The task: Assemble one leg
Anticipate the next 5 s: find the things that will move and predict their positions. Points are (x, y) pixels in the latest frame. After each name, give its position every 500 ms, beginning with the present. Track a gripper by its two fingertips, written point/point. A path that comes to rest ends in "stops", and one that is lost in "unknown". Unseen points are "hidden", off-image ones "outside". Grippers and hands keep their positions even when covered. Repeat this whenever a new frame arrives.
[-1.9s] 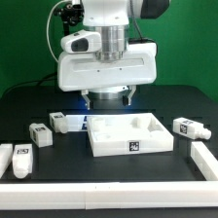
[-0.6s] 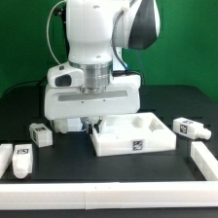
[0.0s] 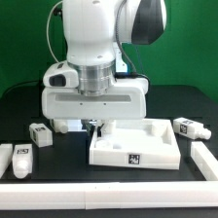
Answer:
white square tabletop: (135, 143) (137, 145) (143, 157) (159, 165) (163, 167) stops
gripper: (94, 134)/(96, 134) (95, 139)/(97, 139) (94, 149)/(96, 149) (106, 162)/(109, 162) (109, 164)/(113, 164) (101, 158)/(117, 158) (76, 134)/(113, 132) (68, 136)/(103, 132) (44, 132)/(76, 123) (39, 134)/(71, 128) (40, 132)/(72, 126)

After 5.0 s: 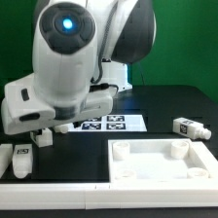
white table leg: (41, 135) (41, 135) (41, 135) (41, 135) (42, 134) (51, 122) (69, 110) (112, 103) (121, 113) (170, 119) (183, 131)
gripper: (40, 132)/(72, 126) (20, 131)/(52, 124) (23, 133)/(55, 128) (26, 137)/(56, 133) (34, 136)/(48, 134) (48, 116)/(62, 114) (48, 111)/(64, 109) (97, 100)/(114, 98) (102, 101)/(120, 100) (160, 102)/(179, 101) (160, 105)/(178, 104)

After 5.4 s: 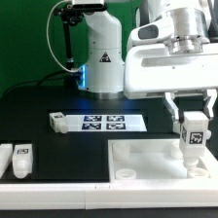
white table leg: (194, 141) (201, 147) (201, 150) stops
gripper: (185, 121)/(204, 120) (192, 126)/(210, 124) (192, 132)/(211, 131) (192, 132)/(210, 131) (180, 134)/(216, 132) (185, 137)/outside (187, 142)/outside (192, 142)/(212, 141) (193, 140)/(207, 144) (191, 139)/(215, 144) (182, 141)/outside

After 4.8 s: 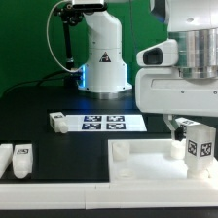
gripper: (184, 139)/outside (186, 143)/outside (195, 142)/(215, 142) (200, 141)/(216, 146) (202, 142)/(214, 148) (184, 142)/outside (181, 147)/outside (193, 147)/(212, 146) (191, 145)/(209, 149) (186, 144)/(203, 153) (190, 142)/outside

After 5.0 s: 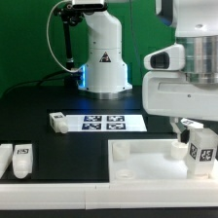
gripper: (190, 142)/outside (182, 147)/outside (193, 146)/(212, 146) (197, 143)/(211, 149) (202, 144)/(210, 151) (185, 142)/outside (180, 147)/outside (192, 147)/(212, 149) (190, 145)/(202, 151) (193, 143)/(203, 154) (186, 142)/outside

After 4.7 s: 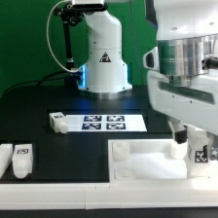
white square tabletop: (163, 167) (163, 167) (163, 167) (163, 167) (163, 165) (163, 166) (162, 167) (162, 167) (162, 166) (163, 165) (163, 162)
gripper: (188, 142)/(207, 155) (183, 143)/outside (183, 147)/outside (193, 146)/(211, 149) (204, 145)/(209, 154) (203, 144)/(210, 157) (191, 145)/outside (183, 148)/outside (193, 149)/(215, 151) (195, 146)/(209, 153) (201, 146)/(204, 154)

